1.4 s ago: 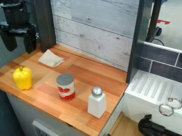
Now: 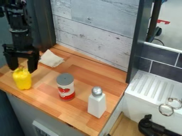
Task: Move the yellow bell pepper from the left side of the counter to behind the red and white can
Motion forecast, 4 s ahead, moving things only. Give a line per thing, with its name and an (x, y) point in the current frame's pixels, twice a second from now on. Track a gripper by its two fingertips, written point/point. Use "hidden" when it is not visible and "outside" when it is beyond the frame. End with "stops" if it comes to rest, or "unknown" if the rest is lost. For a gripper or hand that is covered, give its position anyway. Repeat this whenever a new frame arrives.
yellow bell pepper: (22, 78) (24, 78) (26, 78) (38, 72) (60, 49) (75, 63) (80, 66) (81, 66) (81, 67)
gripper: (14, 70)/(32, 72) (19, 69)/(29, 71) (22, 71)/(27, 71) (31, 63)/(35, 63) (55, 40)/(59, 40) (71, 54)/(74, 55) (77, 57)/(80, 58) (74, 55)/(84, 57) (63, 45)/(76, 49)

